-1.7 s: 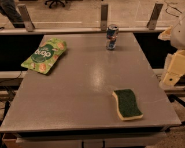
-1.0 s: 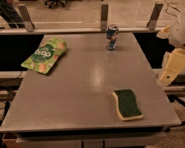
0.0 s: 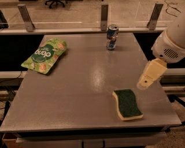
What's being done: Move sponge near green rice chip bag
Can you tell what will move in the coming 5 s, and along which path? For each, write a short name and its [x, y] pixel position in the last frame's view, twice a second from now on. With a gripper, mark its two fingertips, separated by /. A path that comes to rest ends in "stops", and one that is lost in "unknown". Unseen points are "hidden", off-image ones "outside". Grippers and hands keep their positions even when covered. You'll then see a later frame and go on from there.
green and yellow sponge: [127, 105] [127, 105] [127, 105] [127, 105] [127, 105] [127, 105] [128, 104] [129, 103] [131, 101] [140, 85] [141, 80]
robot gripper with yellow fingers: [140, 87]/[152, 49] [139, 86]/[154, 50] [134, 89]/[154, 56] [128, 94]/[153, 63] [120, 101]/[149, 76] [114, 108]/[145, 87] [113, 109]/[142, 93] [116, 108]/[139, 96] [121, 105]/[136, 98] [130, 90]/[146, 82] [131, 85]/[146, 76]

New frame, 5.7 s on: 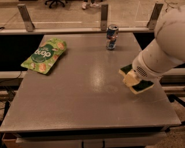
green and yellow sponge: [136, 79] [126, 73] [112, 67] [98, 63] [85, 60] [75, 58] [70, 58] [67, 59] [66, 60] stops
robot gripper with yellow fingers: [126, 84]/[141, 75] [117, 78]/[131, 69] [104, 72]/[118, 64] [90, 68]/[103, 60] [78, 65]/[90, 57] [68, 62]/[80, 54] [63, 63]/[77, 54] [59, 65]/[74, 54] [58, 66]/[77, 52] [61, 66]/[85, 47] [73, 62]/[97, 43]

